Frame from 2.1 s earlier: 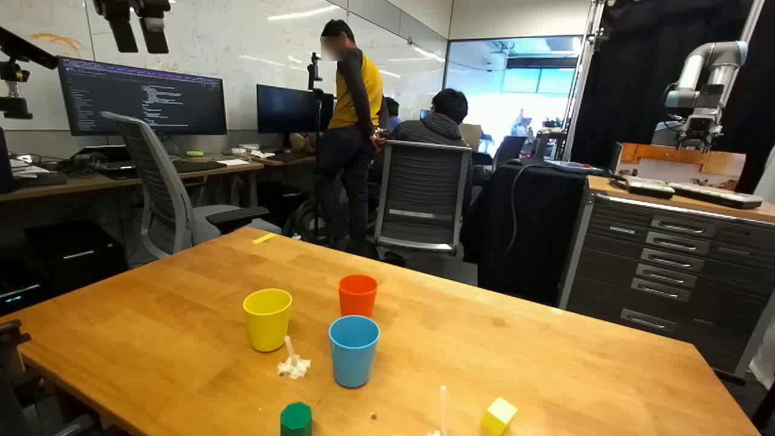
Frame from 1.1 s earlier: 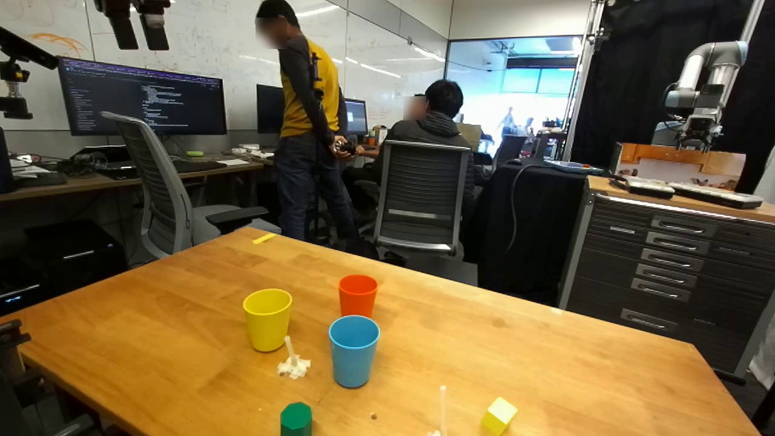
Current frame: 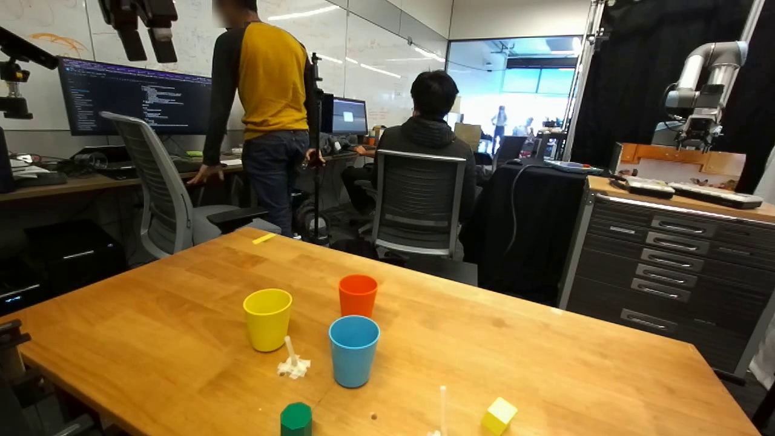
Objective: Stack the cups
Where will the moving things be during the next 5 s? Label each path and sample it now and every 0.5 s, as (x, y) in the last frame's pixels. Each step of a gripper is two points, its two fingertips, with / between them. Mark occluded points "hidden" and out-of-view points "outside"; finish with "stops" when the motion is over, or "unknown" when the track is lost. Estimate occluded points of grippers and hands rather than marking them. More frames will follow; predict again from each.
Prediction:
gripper: (170, 61)/(141, 61) (226, 101)/(198, 101) (281, 165)/(256, 159) (291, 229)/(267, 212) (293, 263)/(269, 242) (300, 292)/(275, 268) (290, 301)/(264, 278) (285, 305)/(259, 282) (290, 309)/(265, 285) (288, 325)/(264, 300) (280, 329)/(267, 314)

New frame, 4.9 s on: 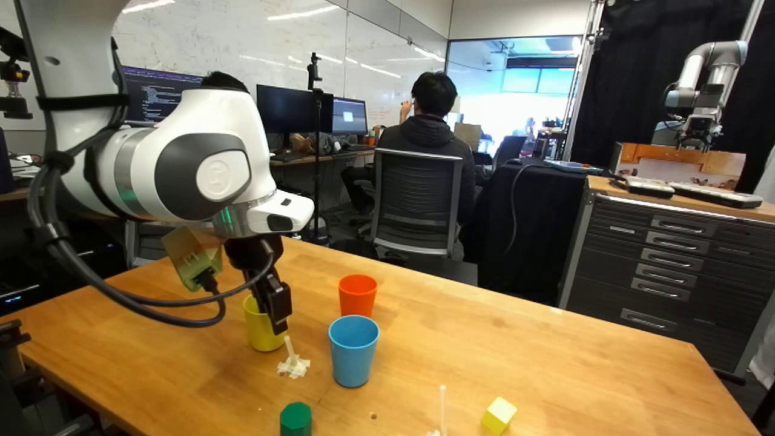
yellow cup: (268, 320) (271, 319) (287, 310) (312, 284) (329, 248) (347, 240) (379, 248) (372, 233) (364, 237) (357, 245) (349, 253)
gripper: (281, 330)/(266, 313) (279, 320)/(278, 318) (293, 311)/(291, 309) (324, 282)/(323, 280) (335, 249)/(334, 248) (353, 240)/(352, 238) (384, 249)/(383, 247) (382, 229)/(381, 228) (361, 229)/(360, 228) (359, 249)/(358, 248) (352, 253)/(352, 252)

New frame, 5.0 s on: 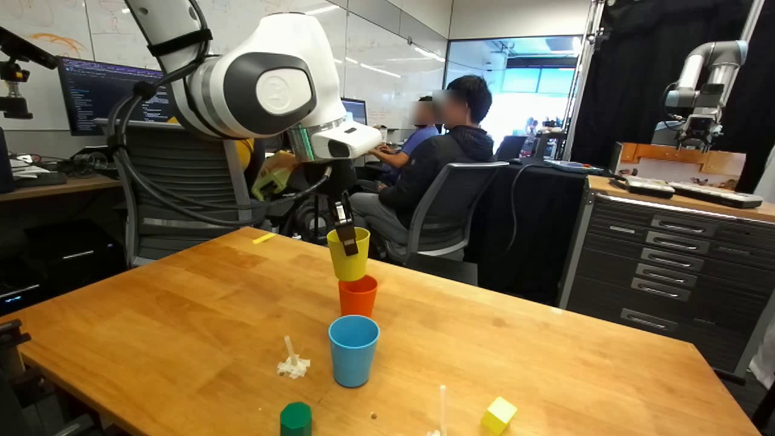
yellow cup: (349, 253) (359, 260) (368, 266) (364, 259) (356, 256) (355, 264) (355, 271) (351, 276) (346, 280) (341, 284) (340, 285)
orange cup: (357, 299) (357, 299) (357, 299) (357, 299) (357, 300) (356, 301) (355, 302) (351, 301) (345, 298) (339, 295) (339, 294)
gripper: (352, 253)/(352, 252) (364, 253)/(364, 251) (371, 268)/(371, 266) (370, 257)/(369, 256) (359, 256)/(359, 255) (358, 260)/(357, 258) (357, 271)/(356, 269) (370, 278)/(369, 276) (353, 281)/(352, 279) (345, 281)/(342, 274) (351, 278)/(341, 257)

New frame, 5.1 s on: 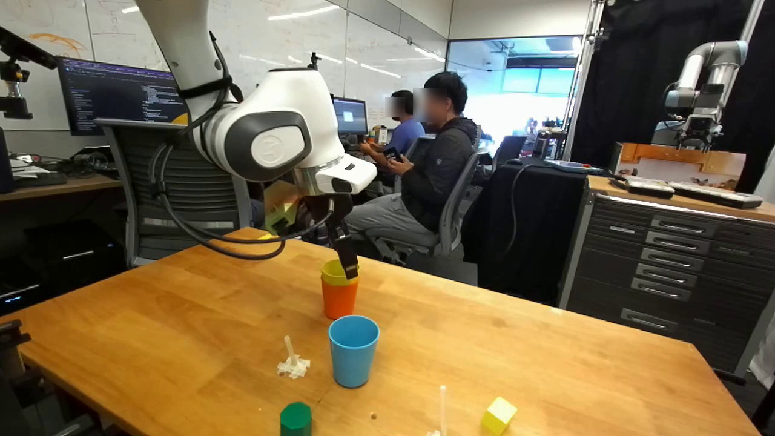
gripper: (352, 275)/(342, 252) (359, 234)/(343, 214) (365, 226)/(343, 208) (341, 262)/(318, 241) (309, 277)/(283, 254) (339, 307)/(312, 277) (349, 326)/(326, 293) (356, 313)/(333, 284) (346, 327)/(324, 296) (342, 337)/(321, 306) (343, 338)/(324, 310)

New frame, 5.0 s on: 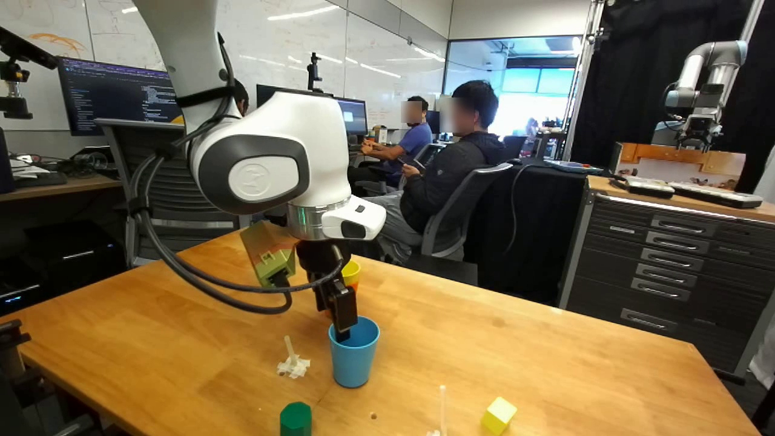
blue cup: (354, 350) (348, 352) (344, 350) (346, 323) (348, 279) (347, 242) (343, 238) (345, 244) (342, 244) (339, 255) (339, 262)
gripper: (343, 338)/(324, 310) (337, 335)/(330, 324) (337, 328)/(336, 326) (337, 312)/(336, 310) (343, 254)/(342, 253) (340, 223)/(338, 222) (333, 225)/(331, 224) (338, 227)/(336, 226) (335, 228)/(333, 227) (332, 239)/(330, 238) (330, 247)/(329, 246)

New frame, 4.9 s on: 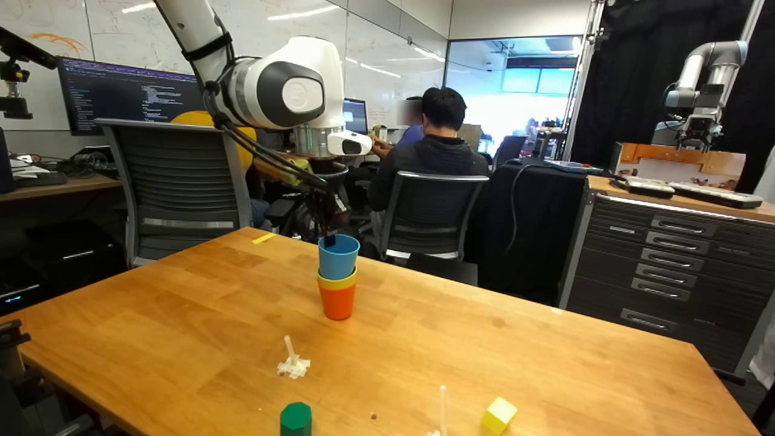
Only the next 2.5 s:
blue cup: (338, 260) (346, 272) (345, 272) (343, 276) stops
gripper: (330, 245)/(329, 244) (338, 257)/(336, 256) (337, 258)/(335, 257) (337, 257)/(329, 253) (347, 240)/(324, 229) (327, 205)/(297, 195)

